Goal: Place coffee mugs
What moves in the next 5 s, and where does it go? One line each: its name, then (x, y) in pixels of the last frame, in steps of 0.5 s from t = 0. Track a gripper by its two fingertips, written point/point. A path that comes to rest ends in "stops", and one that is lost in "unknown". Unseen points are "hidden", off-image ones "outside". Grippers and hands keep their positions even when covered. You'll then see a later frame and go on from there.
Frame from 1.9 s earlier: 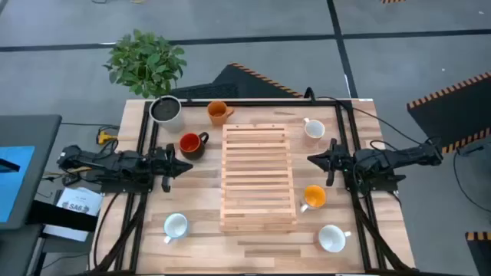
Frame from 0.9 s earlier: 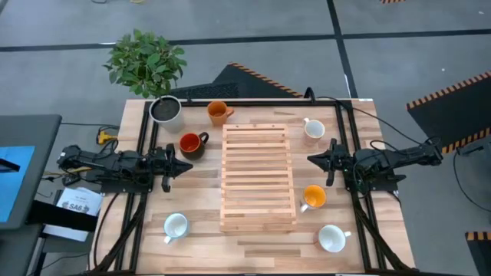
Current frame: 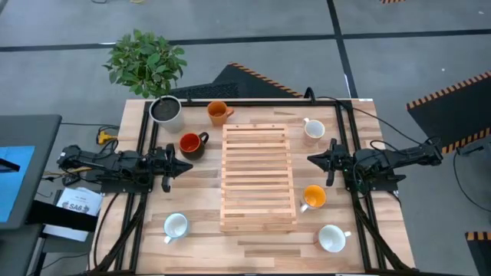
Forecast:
white and pink patterned mug: (313, 132) (313, 132) (313, 132) (313, 132) (313, 132) (313, 132) (313, 132) (317, 118) (308, 114) (290, 124) (278, 131)
robot's right gripper: (307, 157)/(307, 157) (307, 157)/(307, 157) (310, 151)/(310, 150) (327, 120)/(327, 119) (318, 111)/(329, 109) (316, 126)/(327, 126) (315, 132)/(326, 131) (321, 125)/(322, 125) (306, 100)/(307, 100) (290, 123)/(291, 122) (286, 126)/(288, 124)

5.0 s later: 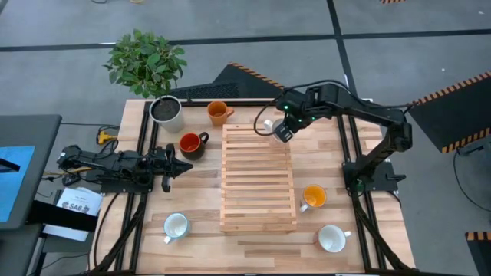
robot's left gripper: (193, 166)/(193, 166) (193, 166)/(193, 166) (193, 166)/(193, 166) (193, 166)/(193, 166) (193, 166)/(193, 166) (193, 166)/(193, 166) (181, 140)/(181, 140) (174, 133)/(178, 136) (168, 142)/(177, 143) (177, 141)/(187, 141) (180, 148)/(186, 148)
robot's right gripper: (286, 126)/(288, 124) (283, 128)/(285, 126) (276, 125)/(282, 119) (274, 119)/(282, 113) (271, 113)/(278, 106) (294, 109)/(300, 102) (300, 105)/(304, 99) (301, 100)/(306, 95) (301, 101)/(306, 97) stops

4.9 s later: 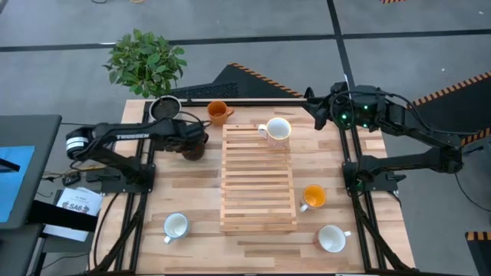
black mug with red interior: (193, 146) (191, 144) (205, 142) (222, 140) (239, 138) stops
robot's left gripper: (179, 147)/(188, 148) (183, 146)/(183, 146) (193, 125)/(193, 125) (225, 122)/(225, 122) (231, 126)/(232, 128) (234, 120)/(237, 124) (232, 107)/(238, 115) (216, 98)/(222, 107) (204, 114)/(207, 122) (198, 111)/(201, 119) (198, 111)/(201, 119)
robot's right gripper: (301, 104)/(306, 99) (301, 104)/(306, 99) (301, 104)/(306, 99) (297, 106)/(303, 101) (294, 107)/(300, 102) (294, 107)/(299, 102) (293, 106)/(299, 101) (292, 106)/(297, 100) (303, 126)/(308, 122) (320, 185)/(328, 182) (318, 194)/(327, 191)

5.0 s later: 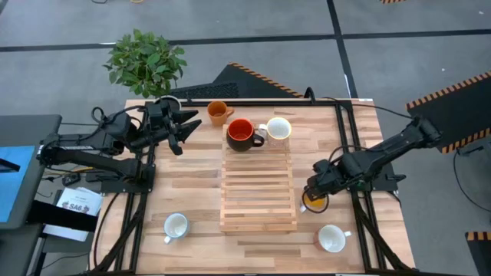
white mug with yellow interior: (313, 197) (313, 197) (305, 189) (297, 180) (291, 173) (285, 166) (282, 161) (282, 159) (280, 159) stops
robot's right gripper: (318, 194)/(327, 191) (318, 194)/(324, 191) (330, 190)/(331, 189) (302, 169)/(303, 168) (294, 158)/(295, 158) (288, 158)/(290, 156) (287, 153)/(290, 151) stops

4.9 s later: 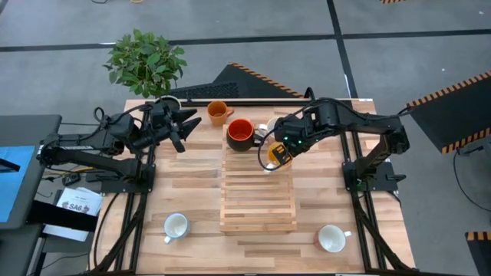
orange mug: (219, 113) (219, 113) (219, 113) (219, 113) (219, 113) (219, 113) (219, 113) (219, 113) (219, 113) (219, 115) (213, 125)
robot's left gripper: (197, 109)/(200, 117) (197, 109)/(200, 117) (197, 109)/(200, 117) (197, 109)/(200, 117) (202, 120)/(204, 129) (202, 122)/(205, 131) (200, 113)/(207, 117) (201, 118)/(209, 117) (208, 114)/(215, 112) (211, 117)/(216, 115) (206, 119)/(206, 119)
robot's right gripper: (288, 151)/(290, 149) (285, 150)/(287, 149) (283, 151)/(289, 147) (288, 146)/(294, 141) (309, 137)/(314, 132) (297, 126)/(300, 120) (293, 127)/(297, 122) (288, 131)/(292, 126) stops

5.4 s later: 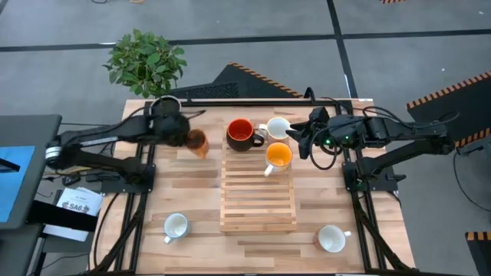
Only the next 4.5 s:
orange mug: (196, 143) (221, 158) (237, 163) stops
robot's left gripper: (189, 137)/(189, 137) (215, 148)/(215, 148) (233, 156)/(233, 156) (234, 152)/(234, 152) (234, 145)/(237, 148) (228, 125)/(232, 130) (215, 146)/(218, 152) (200, 150)/(200, 156) (197, 155)/(197, 161) (197, 155)/(197, 161)
robot's right gripper: (286, 132)/(290, 126) (286, 131)/(290, 126) (286, 131)/(290, 126) (286, 131)/(290, 126) (286, 131)/(290, 126) (285, 131)/(289, 125) (284, 135)/(287, 130) (293, 179)/(295, 175) (336, 231)/(343, 227) (342, 236)/(349, 232)

